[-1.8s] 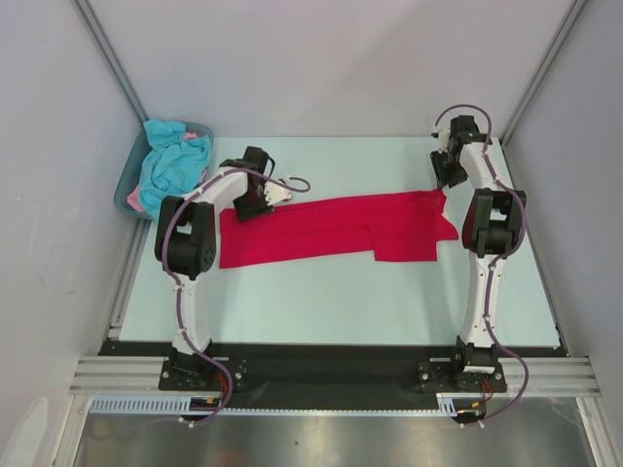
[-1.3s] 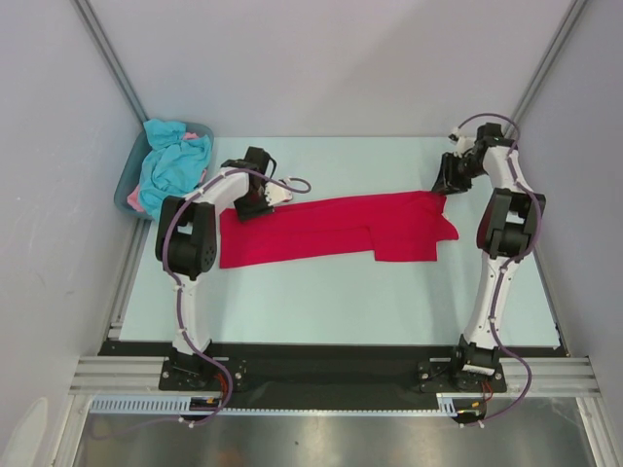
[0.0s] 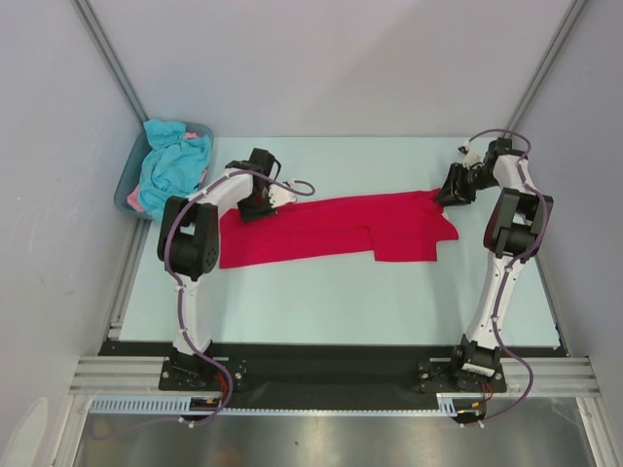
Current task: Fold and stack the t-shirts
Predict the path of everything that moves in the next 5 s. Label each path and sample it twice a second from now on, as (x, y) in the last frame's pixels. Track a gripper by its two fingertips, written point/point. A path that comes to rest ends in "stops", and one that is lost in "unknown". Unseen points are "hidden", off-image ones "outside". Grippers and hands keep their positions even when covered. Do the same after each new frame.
robot's left gripper: (242, 206)/(247, 222) (243, 207)/(247, 223) (244, 207)/(248, 224) (242, 211)/(246, 228) (240, 206)/(246, 230) (239, 198)/(246, 226) (235, 178)/(245, 206) (235, 185)/(245, 212) (223, 178)/(233, 205) (212, 179)/(224, 205) (230, 171)/(244, 197)
robot's right gripper: (435, 201)/(441, 204) (435, 200)/(437, 201) (439, 196)/(439, 196) (442, 191)/(443, 191) (437, 195)/(442, 196) (438, 184)/(451, 184) (436, 183)/(436, 183) (423, 187)/(423, 187) (424, 193)/(424, 193) stops

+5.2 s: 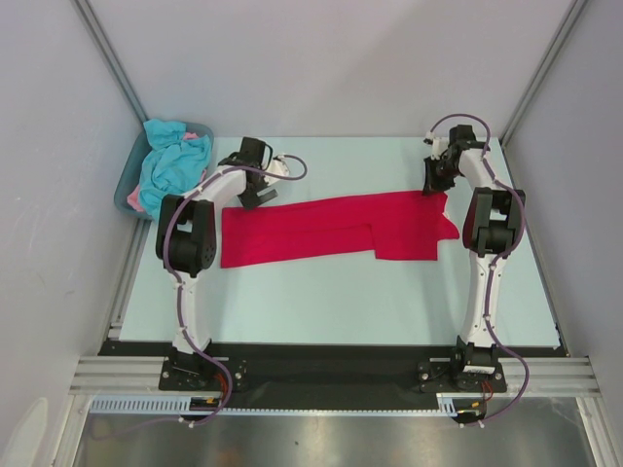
red t-shirt: (344, 227) (344, 227) (342, 227) (340, 225) (338, 224) (336, 224) (336, 224) (336, 224) (335, 223) (333, 220) (334, 217)
robot's left gripper: (233, 178)/(247, 204) (233, 191)/(247, 215) (229, 188)/(244, 211) (227, 186)/(243, 210) (224, 185)/(240, 208) (219, 183)/(236, 207) (212, 142)/(235, 166) (208, 153)/(231, 178) (204, 169)/(225, 196) (220, 167)/(237, 197) (234, 168)/(247, 200)
robot's right gripper: (424, 195)/(424, 195) (424, 195)/(424, 195) (424, 196)/(424, 196) (431, 188)/(431, 188) (434, 181)/(434, 181) (434, 172)/(443, 167) (415, 203)/(415, 203) (413, 229)/(413, 229) (415, 225)/(415, 225) (415, 205)/(415, 205) (415, 198)/(416, 197)

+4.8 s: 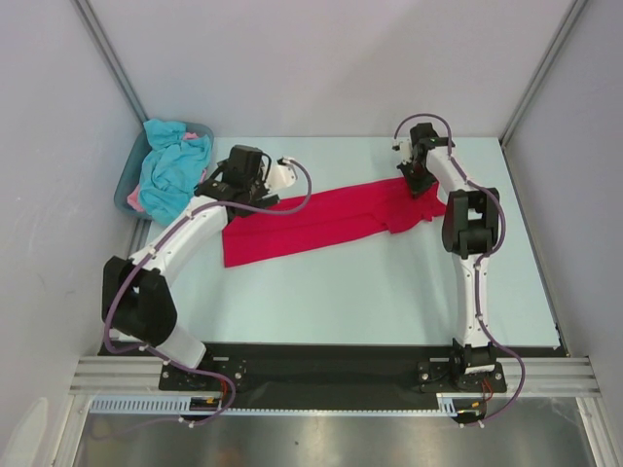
red t-shirt: (334, 218) (334, 215) (333, 212) (335, 209) (341, 206) (341, 206) (342, 206) (347, 206) (355, 205) (368, 202) (372, 208)
robot's left gripper: (233, 168)/(247, 199) (237, 167)/(250, 198) (242, 166)/(254, 198) (243, 167)/(255, 198) (254, 180)/(255, 183) (240, 194)/(240, 194) (243, 218)/(243, 218) (251, 242)/(251, 242) (276, 240)/(276, 240) (304, 248)/(304, 248) (358, 280)/(358, 280)
robot's right gripper: (416, 197)/(416, 197) (417, 196)/(417, 196) (419, 176)/(419, 176) (411, 170)/(418, 166) (411, 151)/(421, 145) (429, 193)/(436, 189) (424, 183)/(431, 180) stops

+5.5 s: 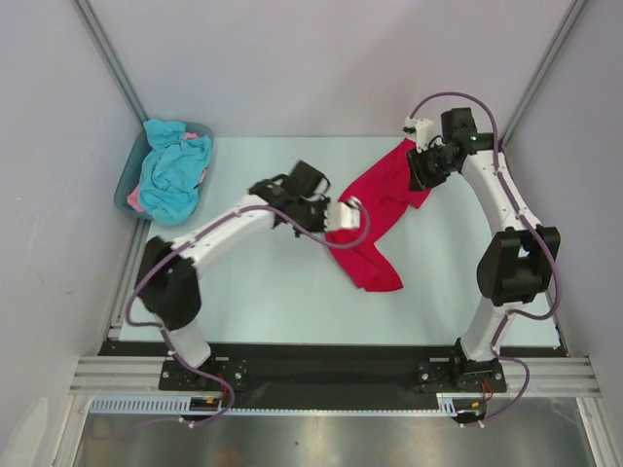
red t-shirt: (376, 214) (376, 214) (376, 214) (376, 214) (370, 218) (363, 222) (356, 221) (349, 221) stops
robot's left gripper: (318, 230)/(318, 230) (267, 188)/(267, 188) (254, 185)/(254, 185) (252, 176)/(252, 176) (242, 173)/(242, 173) (238, 175)/(238, 175) (237, 174)/(237, 174) (237, 173)/(237, 173) (232, 164)/(250, 193) (237, 180)/(254, 208) (286, 200)/(295, 227)
robot's right gripper: (411, 189)/(416, 186) (419, 187)/(419, 187) (439, 180)/(439, 180) (446, 189)/(446, 189) (429, 183)/(429, 183) (399, 173)/(399, 173) (361, 172)/(361, 172) (370, 169)/(383, 149) (448, 173)/(448, 173) (418, 240)/(418, 240) (415, 237)/(415, 237)

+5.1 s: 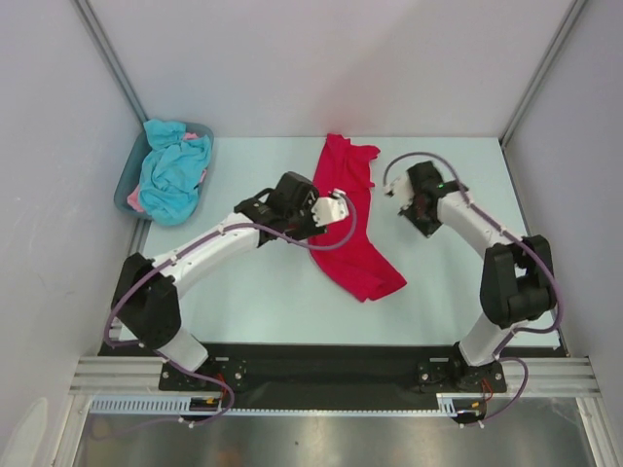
robot's left gripper: (297, 207)/(303, 229) (353, 242)/(353, 242) (360, 282)/(360, 282) (353, 291)/(353, 291) (337, 295)/(337, 295) (288, 300)/(288, 300) (322, 275)/(322, 275) (337, 292)/(337, 292) (352, 291)/(352, 291) (337, 307)/(337, 307) (294, 324)/(294, 324)
robot's right gripper: (429, 231)/(429, 231) (472, 211)/(472, 211) (476, 211)/(476, 211) (475, 204)/(475, 204) (474, 202)/(474, 202) (470, 202)/(470, 202) (470, 203)/(470, 203) (469, 202)/(469, 202) (466, 202)/(466, 202) (465, 200)/(465, 200) (457, 203)/(459, 202)

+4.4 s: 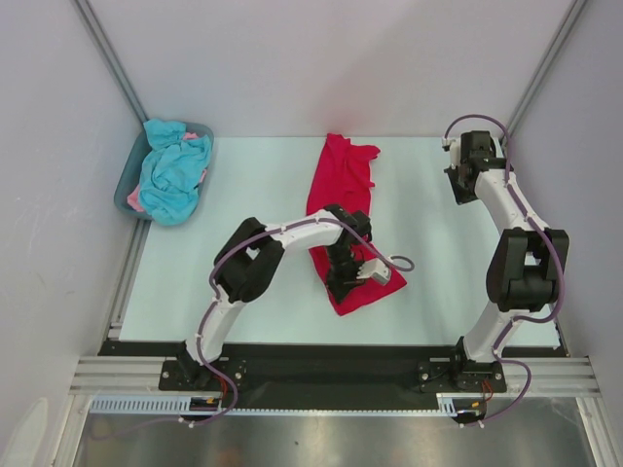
robot's left gripper: (339, 305)/(339, 305) (293, 326)/(293, 326) (275, 231)/(282, 247) (262, 222)/(276, 247) (250, 189)/(268, 212) (251, 178)/(270, 202) (250, 179)/(270, 203) (250, 175)/(269, 199) (248, 167)/(267, 192) (247, 163)/(266, 189) (270, 205)/(280, 233)
robot's right gripper: (465, 200)/(465, 200) (459, 201)/(460, 201) (416, 260)/(432, 238) (395, 289)/(399, 263) (391, 315)/(384, 289) (390, 314)/(381, 290) (383, 294)/(383, 294) (360, 271)/(360, 271) (367, 293)/(367, 293) (371, 309)/(368, 302) (390, 241)/(395, 214)

